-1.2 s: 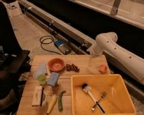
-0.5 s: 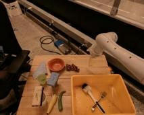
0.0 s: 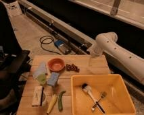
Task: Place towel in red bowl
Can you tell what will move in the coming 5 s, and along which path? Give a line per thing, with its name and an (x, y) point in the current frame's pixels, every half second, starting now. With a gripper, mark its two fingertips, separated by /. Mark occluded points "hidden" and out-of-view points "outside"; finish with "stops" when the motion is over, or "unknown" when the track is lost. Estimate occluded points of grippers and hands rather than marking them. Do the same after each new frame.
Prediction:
robot's right gripper: (89, 66)/(87, 52) (89, 66)/(87, 52) (89, 64)/(85, 51) (80, 62)/(73, 50) (72, 64)/(63, 53) (71, 63)/(61, 52) (62, 61)/(50, 52) (52, 62)/(40, 53) (52, 62)/(40, 54) (49, 65)/(37, 57) (48, 66)/(36, 59)

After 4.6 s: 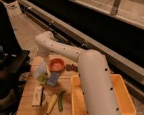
light blue-grey towel: (40, 71) (40, 71) (40, 71) (40, 72) (40, 72) (39, 72) (38, 71) (38, 69) (40, 64) (45, 62) (54, 64)
robot's right gripper: (48, 66)/(36, 58) (48, 66)/(36, 59) (47, 68)/(35, 60) (45, 72)/(33, 65) (46, 75)/(35, 67) (47, 74)/(40, 69) (44, 72)/(42, 71) (43, 68)/(42, 67) (42, 61)/(41, 60) (50, 60)/(50, 59) (59, 65)/(58, 63)

